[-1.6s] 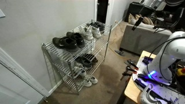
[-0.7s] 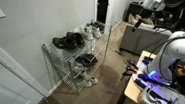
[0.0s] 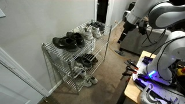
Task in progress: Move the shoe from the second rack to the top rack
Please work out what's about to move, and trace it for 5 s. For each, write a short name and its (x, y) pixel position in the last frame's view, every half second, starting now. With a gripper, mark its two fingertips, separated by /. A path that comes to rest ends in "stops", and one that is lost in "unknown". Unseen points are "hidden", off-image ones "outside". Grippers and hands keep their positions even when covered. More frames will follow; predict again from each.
gripper: (122, 37)/(119, 42) (115, 40)/(111, 46) (110, 42)/(106, 47) (110, 42)/(105, 47) (110, 42)/(105, 47) (100, 49)/(96, 54) (92, 52)/(89, 57) (90, 52)/(87, 57) (90, 53)/(87, 58) (90, 53)/(86, 59) (93, 54)/(89, 60)

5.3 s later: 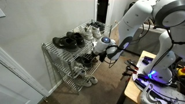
dark gray sneaker: (84, 62) (84, 62) (84, 62) (84, 62) (84, 62) (83, 62) (84, 62) (88, 58) (93, 54) (101, 49) (108, 45)
gripper: (93, 56)/(89, 61) (93, 57)/(89, 61) (89, 57)/(85, 61) (93, 58)/(88, 61) (93, 59)/(89, 62) (91, 61)/(90, 62) (91, 61)/(90, 61) (94, 56)/(93, 57) (100, 50)/(100, 51) (109, 46)/(109, 47) (115, 43)/(114, 43)

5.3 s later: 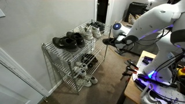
dark gray sneaker: (112, 42) (114, 38) (116, 34) (117, 33) (117, 31) (118, 30) (113, 28) (109, 27) (110, 27) (110, 27) (112, 23)
gripper: (118, 41)/(117, 41) (121, 38)/(120, 38) (121, 34)/(120, 34) (119, 32)/(118, 32) (123, 31)/(122, 31) (124, 29)/(123, 29) (117, 26)/(116, 26) (115, 28)/(114, 27) (115, 28)/(114, 28) (115, 28)/(114, 28) (117, 23)/(117, 23)

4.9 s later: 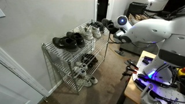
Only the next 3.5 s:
dark gray sneaker: (110, 26) (116, 14) (113, 12) (106, 15) (105, 19) (104, 22) (104, 24) (104, 25)
gripper: (116, 27)/(115, 26) (121, 14)/(121, 13) (118, 11)/(117, 11) (113, 14)/(112, 14) (110, 19)/(110, 19) (110, 22)/(109, 22) (110, 23)/(107, 22) (113, 18)/(107, 16)

